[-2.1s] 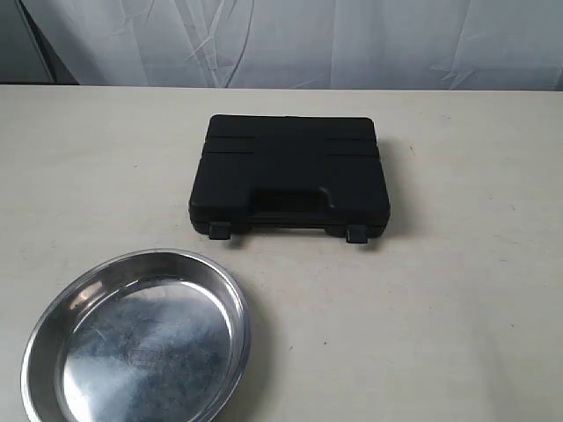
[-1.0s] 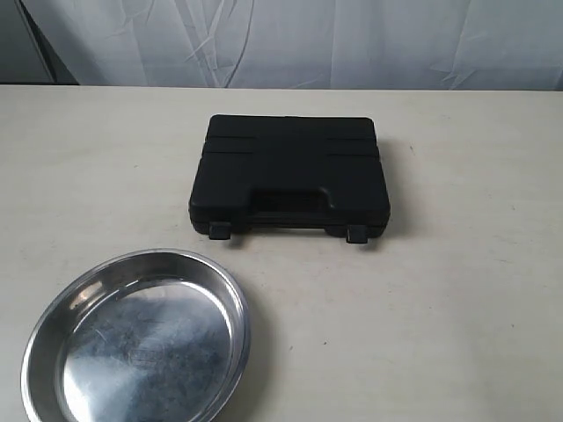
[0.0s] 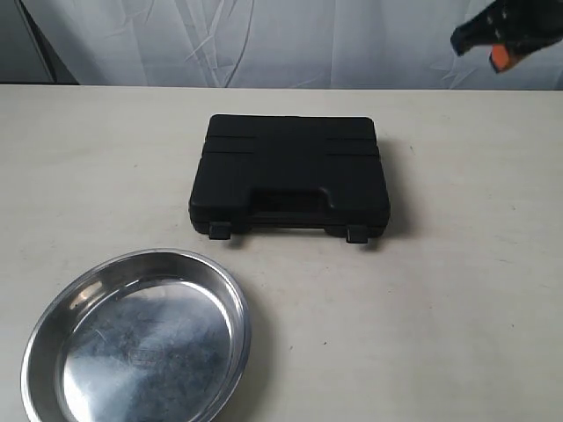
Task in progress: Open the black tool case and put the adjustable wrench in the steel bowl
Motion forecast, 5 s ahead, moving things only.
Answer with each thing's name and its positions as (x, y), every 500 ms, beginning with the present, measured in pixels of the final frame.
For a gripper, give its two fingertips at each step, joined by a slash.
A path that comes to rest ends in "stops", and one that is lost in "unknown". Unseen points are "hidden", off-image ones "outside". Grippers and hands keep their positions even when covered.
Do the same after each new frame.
black tool case: (289, 176) (289, 176) (289, 176) (289, 176) (289, 176) (290, 175) (286, 173) (281, 169) (276, 163) (271, 151) (270, 147)
robot's right gripper: (476, 53)/(476, 53) (323, 156)/(334, 133) (253, 220)/(252, 184) (259, 235)/(259, 200) (258, 221)/(258, 210) (256, 191)/(256, 178) (242, 120)/(243, 106) (235, 86)/(236, 75) (243, 68)/(244, 56) (238, 34)/(239, 22) (234, 30)/(237, 3)

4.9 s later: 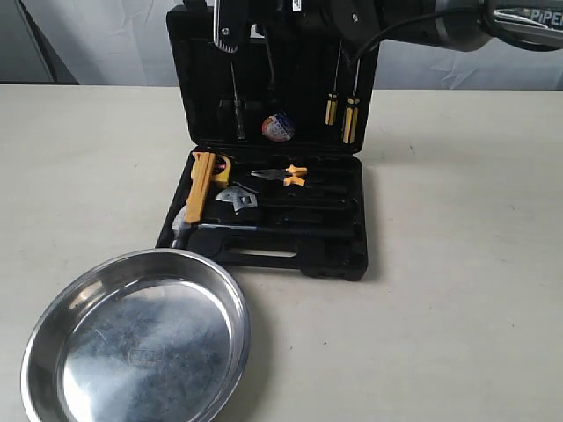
black tool case: (270, 145) (270, 156) (270, 167) (270, 178) stops
adjustable wrench with black handle: (284, 201) (284, 201) (284, 201) (284, 201) (284, 201) (284, 201) (284, 201) (284, 201) (284, 201) (284, 197) (281, 174)
robot's right gripper: (236, 18)/(236, 12) (231, 46)/outside (282, 10)/outside (298, 181)/(299, 181) (202, 93)/(202, 93) (279, 96)/(279, 96) (299, 179)/(300, 178) (256, 198)/(261, 165) (252, 208)/(256, 176) (251, 209)/(253, 193) (247, 184)/(250, 168)

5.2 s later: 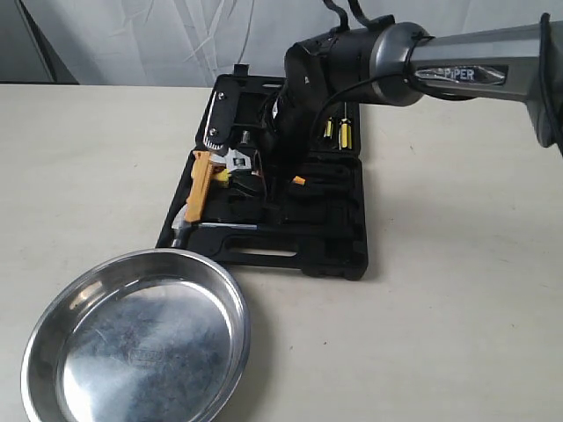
adjustable wrench with black handle: (280, 164) (223, 205) (199, 256) (175, 307) (161, 338) stops
robot's right gripper: (243, 172)/(247, 155) (187, 216)/(191, 197) (129, 296)/(133, 273) (107, 344)/(120, 304) (149, 177)/(150, 176) (299, 91)/(299, 90) (343, 102)/(343, 102) outside outside outside outside

